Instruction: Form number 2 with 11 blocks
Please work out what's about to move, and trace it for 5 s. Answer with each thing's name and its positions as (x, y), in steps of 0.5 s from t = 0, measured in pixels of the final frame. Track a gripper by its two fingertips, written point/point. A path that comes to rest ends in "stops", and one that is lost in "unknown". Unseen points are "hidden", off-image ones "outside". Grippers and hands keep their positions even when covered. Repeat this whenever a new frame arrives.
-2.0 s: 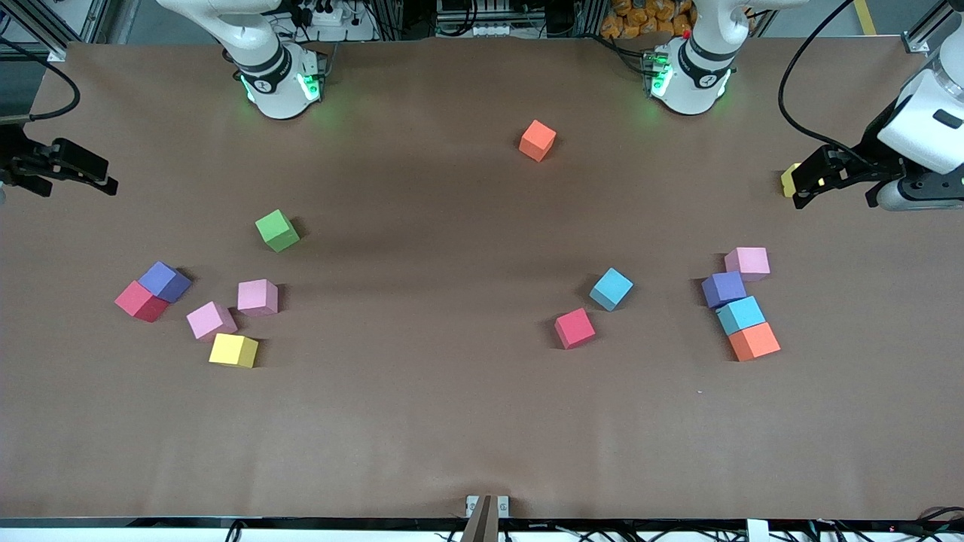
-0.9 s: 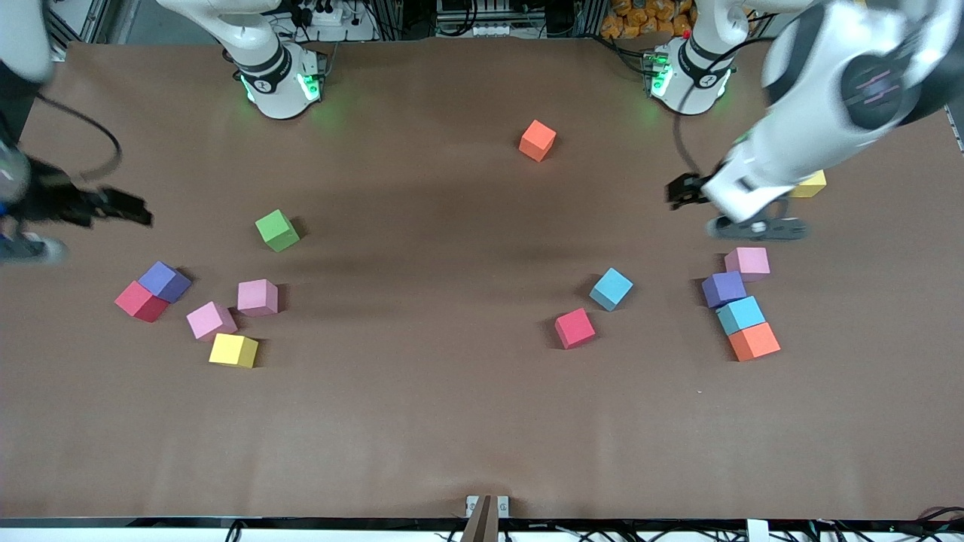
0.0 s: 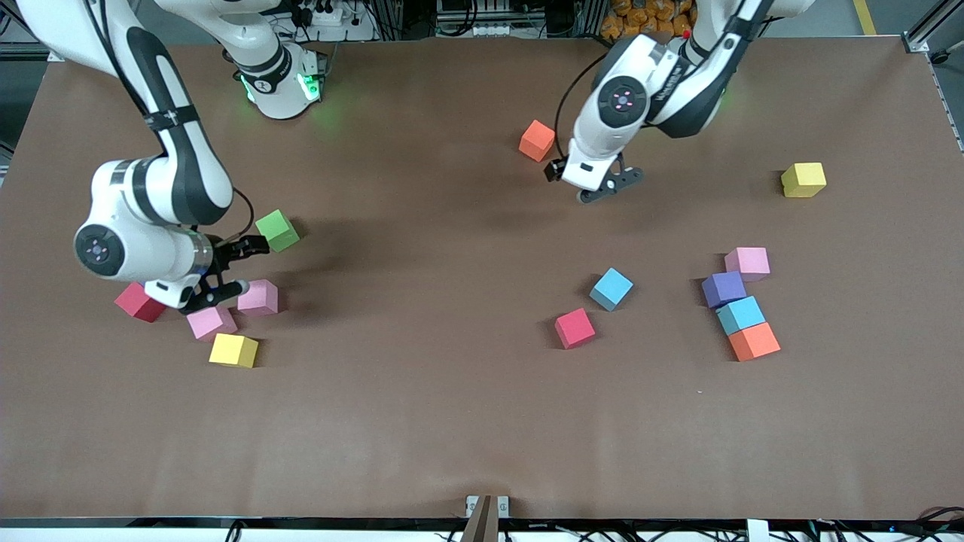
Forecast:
green cube: (277, 230) (277, 231) (277, 232) (277, 233) (316, 229) (355, 225) (387, 217) (406, 203) (417, 195) (417, 194) (408, 202)
robot's left gripper: (558, 177)/(594, 161) (524, 171)/(552, 146) (517, 170)/(536, 139) (519, 158)/(538, 127) (524, 147)/(544, 118) (529, 152)/(548, 123) (530, 152)/(548, 124) (529, 153)/(545, 129) (522, 151)/(537, 137) (501, 146)/(521, 140) (484, 147)/(505, 145)
robot's right gripper: (227, 264)/(265, 250) (244, 246)/(278, 225) (253, 244)/(284, 222) (261, 239)/(285, 223) (288, 245)/(304, 231) (341, 236)/(355, 220) (379, 218)/(391, 201) (400, 205)/(407, 186) (413, 199)/(416, 181) (415, 197)/(418, 178) (404, 206)/(408, 187)

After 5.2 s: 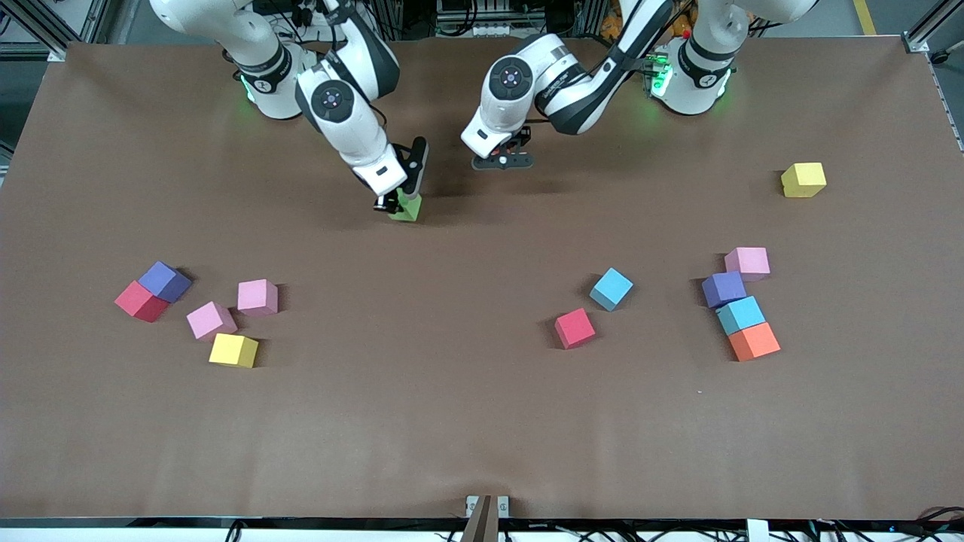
green cube: (404, 206) (351, 244) (345, 248) (347, 247) (348, 245) (349, 246) (354, 247) (392, 225) (424, 198) (438, 179) (444, 174)
robot's left gripper: (483, 148)/(504, 147) (477, 150)/(498, 151) (480, 154)/(501, 156) (472, 160)/(493, 161) (470, 160)/(491, 159) (462, 160)/(495, 160) (456, 157)/(494, 157) (489, 187)/(530, 179) (540, 245)/(581, 231) (568, 307)/(610, 295) (567, 313)/(610, 307)
robot's right gripper: (398, 210)/(403, 192) (342, 251)/(349, 231) (337, 253)/(344, 233) (337, 252)/(344, 233) (339, 252)/(345, 232) (339, 252)/(346, 232) (342, 253)/(349, 234) (386, 230)/(390, 210) (422, 200)/(426, 181) (437, 183)/(441, 165) (445, 175)/(449, 158)

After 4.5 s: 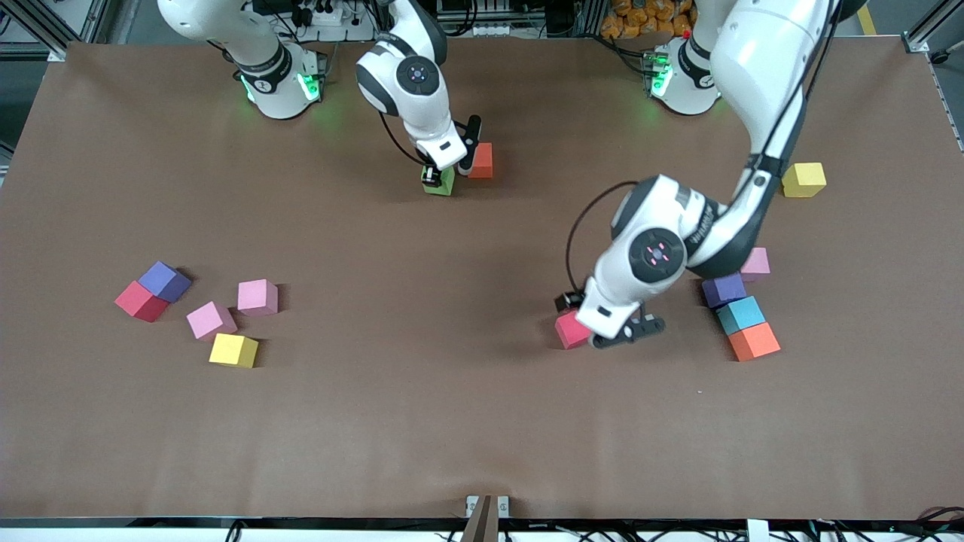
green cube: (438, 179) (444, 174) (448, 169) (452, 165) stops
robot's left gripper: (568, 307)/(610, 295) (567, 313)/(610, 307) (560, 328)/(601, 322) (555, 336)/(594, 327) (555, 337)/(594, 325) (560, 336)/(597, 322) (564, 334)/(602, 322) (566, 333)/(599, 322) (570, 333)/(594, 325) (552, 315)/(576, 311) (517, 243)/(539, 252)
robot's right gripper: (437, 183)/(441, 165) (445, 175)/(449, 158) (449, 172)/(453, 156) (453, 167)/(457, 150) (453, 171)/(460, 147) (450, 174)/(458, 143) (405, 197)/(424, 162) (271, 274)/(309, 246) (189, 313)/(232, 290) (171, 322)/(209, 302) (183, 332)/(221, 311)

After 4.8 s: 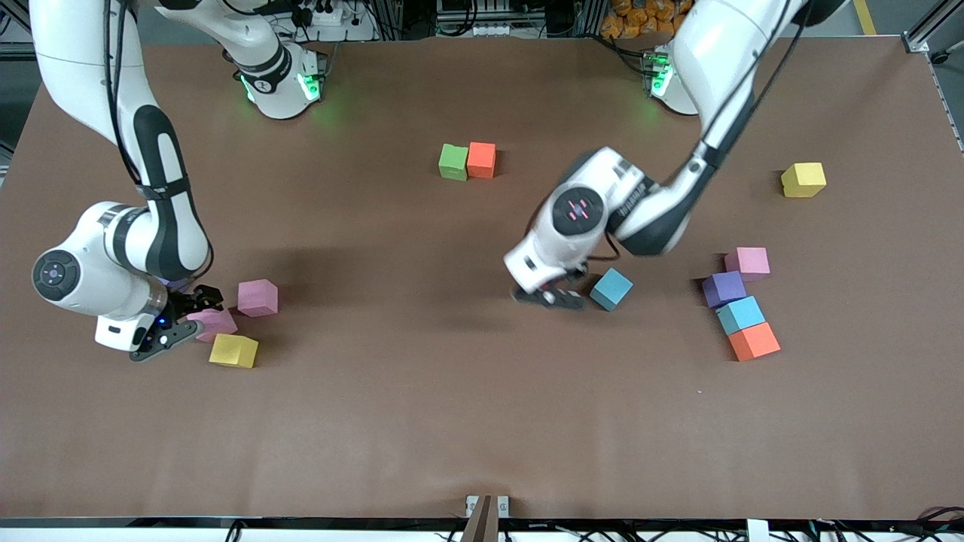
red cube: hidden hidden hidden (508, 179) (508, 176) (512, 175) (514, 169) (512, 163) (509, 160) stops
pink cube: (211, 322) (211, 324) (211, 325) (211, 327) (212, 325) (241, 316) (294, 304) (334, 297) (362, 291) (395, 283) (403, 281)
robot's left gripper: (530, 274)/(553, 278) (506, 218)/(524, 231) (505, 185)/(515, 201) (500, 168)/(508, 184) (501, 166)/(506, 182) (507, 167)/(510, 184) (508, 158)/(510, 174) (507, 154)/(508, 170) (505, 150)/(505, 167) stops
robot's right gripper: (180, 328)/(218, 307) (188, 336)/(225, 316) (194, 337)/(223, 321) (198, 339)/(219, 326) (191, 342)/(213, 328) (223, 327)/(245, 316) (280, 316)/(303, 310) (324, 306)/(346, 304) (349, 297)/(372, 297) (380, 288)/(404, 289) (387, 285)/(410, 287)

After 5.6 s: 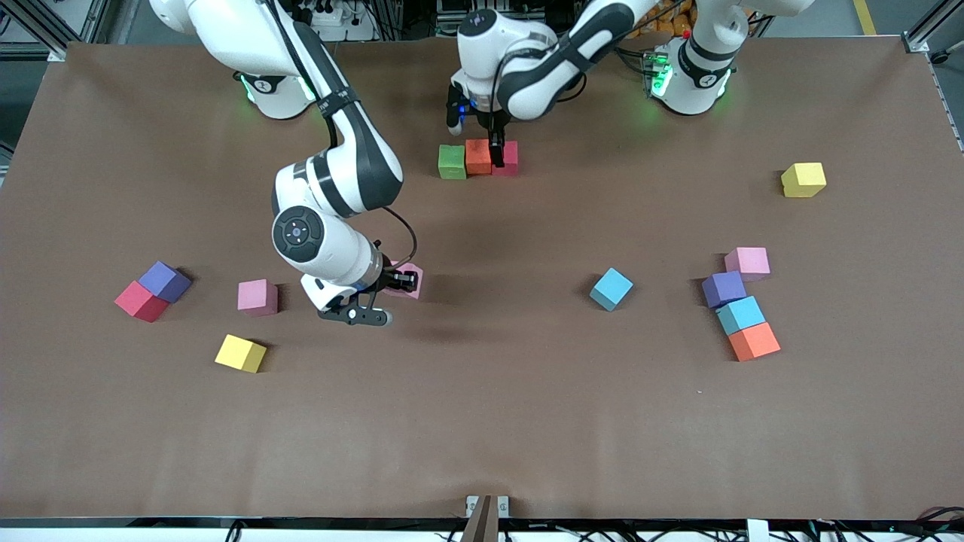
pink cube: (404, 280) (404, 280) (422, 274) (462, 254) hidden hidden hidden hidden hidden hidden (502, 181)
robot's left gripper: (499, 135)/(500, 164) (506, 120)/(510, 151) (545, 163)/(565, 196) (590, 228)/(627, 258) (639, 274)/(683, 297) (631, 278)/(675, 298) (611, 275)/(652, 292) (598, 275)/(637, 292) (589, 269)/(625, 288) (595, 271)/(630, 294) (595, 273)/(628, 297)
robot's right gripper: (387, 285)/(410, 287) (387, 285)/(409, 288) (405, 278)/(428, 281) (452, 253)/(474, 256) (471, 235)/(493, 237) (486, 209)/(507, 209) (490, 196)/(511, 197) (493, 190)/(513, 190) (492, 183)/(512, 183) stops

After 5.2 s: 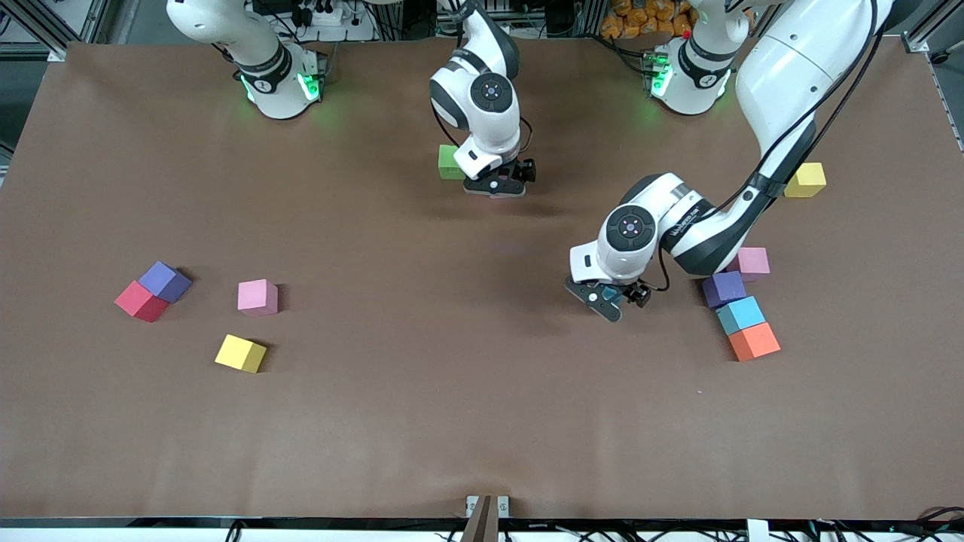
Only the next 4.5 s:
light blue cube: (610, 289) (610, 289) (610, 289) hidden hidden hidden hidden (512, 219) (507, 214) (502, 209)
pink cube: (258, 297) (258, 297) (258, 297) (258, 297) (258, 297) (258, 297) (259, 297) (268, 297) (296, 292) (325, 287)
robot's left gripper: (596, 274)/(629, 298) (596, 273)/(628, 297) (600, 277)/(626, 296) (591, 282)/(612, 293) (530, 250)/(553, 255) (510, 228)/(533, 228) (501, 217)/(524, 217) (500, 216)/(522, 216) (492, 210)/(514, 209) (489, 207)/(510, 207)
robot's right gripper: (484, 182)/(521, 185) (443, 220)/(483, 220) (331, 284)/(375, 275) (225, 306)/(269, 296) (213, 305)/(254, 299) (230, 305)/(267, 300) (241, 302)/(275, 297) (254, 301)/(276, 297) (272, 302)/(294, 295) (308, 294)/(330, 283)

